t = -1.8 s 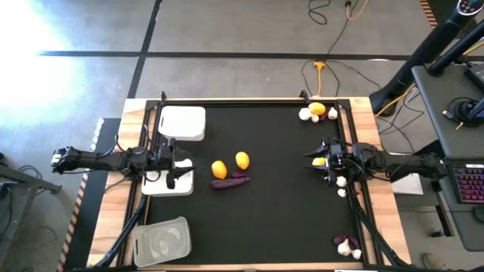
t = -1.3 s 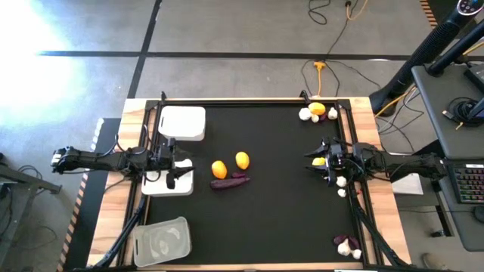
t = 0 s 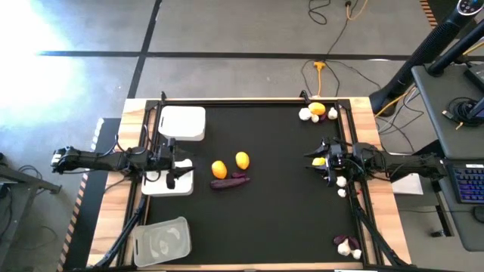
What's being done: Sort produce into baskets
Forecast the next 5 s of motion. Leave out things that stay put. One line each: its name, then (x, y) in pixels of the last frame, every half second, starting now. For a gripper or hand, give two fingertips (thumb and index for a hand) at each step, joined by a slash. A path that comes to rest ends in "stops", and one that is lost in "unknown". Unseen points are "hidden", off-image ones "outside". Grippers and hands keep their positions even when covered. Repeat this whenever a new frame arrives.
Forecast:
yellow lemon: (320, 163) (320, 163) (320, 163) (320, 163) (320, 163) (321, 163) (321, 163) (298, 154) (268, 142) (249, 135) (246, 135)
left gripper: (196, 168)/(192, 155) (196, 168)/(192, 155) (196, 168)/(193, 154) (193, 160)/(190, 148) (191, 150)/(187, 140) (191, 142)/(187, 132) (191, 135)/(187, 123) (192, 133)/(188, 122) (195, 133)/(189, 122) (199, 134)/(194, 123) (208, 138)/(203, 128)
right gripper: (305, 167)/(303, 155) (305, 167)/(303, 155) (313, 147)/(311, 138) (304, 151)/(302, 141) (303, 164)/(301, 151) (311, 166)/(310, 154) (319, 169)/(318, 156) (297, 160)/(296, 148) (268, 148)/(267, 137) (250, 141)/(248, 130) (248, 141)/(246, 129)

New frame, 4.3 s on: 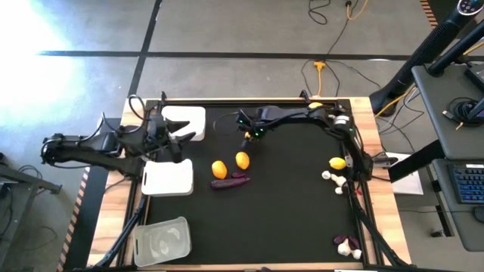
yellow lemon: (250, 135) (247, 135) (245, 135) (242, 133) (240, 131) (241, 130) (242, 130) (233, 120) hidden hidden (186, 125)
left gripper: (196, 133)/(190, 122) (204, 137)/(199, 126) (214, 140)/(210, 129) (230, 140)/(227, 126) (240, 139)/(240, 124) (240, 138)/(241, 124) (241, 136)/(244, 125) (232, 126)/(235, 115) (203, 121)/(207, 111) (185, 125)/(190, 115) (184, 130)/(192, 117)
right gripper: (250, 141)/(249, 130) (249, 141)/(247, 130) (250, 141)/(247, 129) (261, 141)/(258, 127) (272, 144)/(269, 129) (275, 147)/(272, 132) (275, 147)/(272, 132) (270, 137)/(268, 122) (266, 132)/(267, 117) (262, 141)/(264, 126) (261, 157)/(262, 143)

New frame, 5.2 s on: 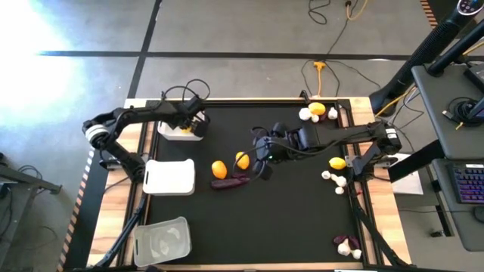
orange mango: (219, 169) (219, 169) (219, 169) (219, 169) (219, 170) (220, 169) (206, 127) (187, 115) (189, 123) (188, 128) (189, 128)
left gripper: (184, 131)/(194, 116) (192, 141)/(198, 126) (205, 160)/(209, 145) (212, 174)/(222, 160) (213, 176)/(225, 165) (215, 175)/(225, 166) (202, 133)/(211, 123) (183, 120)/(192, 111) (184, 127)/(194, 118) (188, 132)/(200, 119) (214, 144)/(217, 129)
right gripper: (262, 164)/(262, 150) (262, 156)/(263, 142) stops

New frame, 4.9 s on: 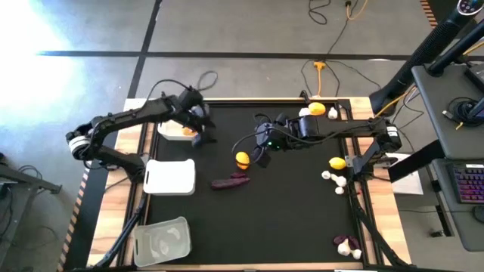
left gripper: (212, 141)/(215, 126) (222, 153)/(226, 138) (233, 165)/(238, 150) (237, 168)/(242, 153) (239, 167)/(244, 152) (239, 164)/(250, 154) (238, 162)/(252, 156) (238, 158)/(250, 154) (233, 148)/(245, 144) (204, 127)/(216, 123) (189, 118)/(201, 114)
right gripper: (262, 153)/(264, 138) (264, 155)/(265, 140) (266, 157)/(267, 142) (267, 158)/(268, 144) (268, 160)/(269, 146) (270, 160)/(271, 145) (276, 152)/(276, 138) (280, 151)/(280, 137) (290, 155)/(289, 141) (293, 158)/(292, 144) (290, 152)/(292, 138)

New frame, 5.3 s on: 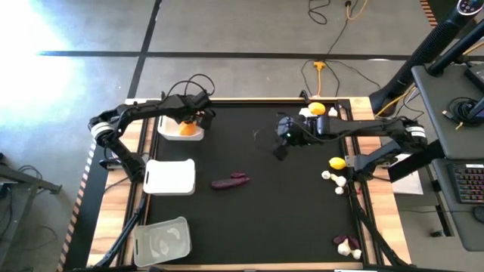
large white garlic bulb: (305, 114) (305, 114) hidden hidden hidden (309, 109) (309, 109) (309, 109) (305, 110) (297, 113) (292, 115)
left gripper: (188, 120)/(200, 116) (187, 121)/(203, 114) (187, 123)/(200, 114) (189, 126)/(198, 114) (194, 128)/(200, 117) (199, 131)/(203, 119) (201, 131)/(202, 118) (201, 130)/(201, 116) (207, 129)/(204, 114) (216, 126)/(209, 112) (227, 129)/(219, 114)
right gripper: (286, 144)/(289, 131) (299, 119)/(307, 108) (308, 113)/(319, 103) (314, 109)/(328, 99) (316, 103)/(331, 96) (318, 98)/(335, 94) (318, 102)/(334, 98) (318, 107)/(333, 102) (317, 110)/(331, 104) (314, 110)/(326, 104) (302, 118)/(310, 110)
hand on the right: outside outside outside outside outside (338, 255)/(355, 259) (335, 254)/(350, 261) (331, 253)/(345, 263) outside outside outside

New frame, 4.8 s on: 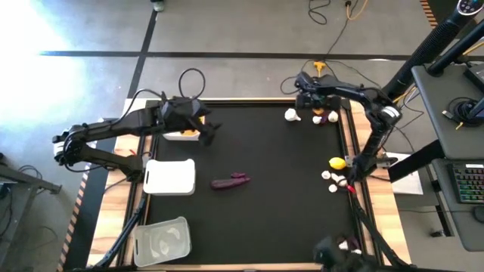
orange mango: (318, 107) hidden hidden hidden (244, 156) (245, 156) (245, 156) (244, 156) (246, 142) (197, 110) (192, 113)
left gripper: (222, 125)/(212, 111) (237, 138)/(233, 121) (220, 153)/(217, 136) (218, 158)/(216, 141) (216, 162)/(215, 145) (229, 162)/(230, 147) (241, 163)/(245, 148) (244, 162)/(247, 150) (245, 148)/(248, 137) (194, 116)/(200, 106) (189, 120)/(195, 109)
right gripper: (313, 110)/(324, 104) (281, 134)/(283, 122) (250, 155)/(250, 144) (247, 159)/(247, 146) (244, 162)/(244, 149) (255, 162)/(255, 147) (265, 162)/(266, 145) (268, 162)/(268, 145) (267, 157)/(268, 140) stops

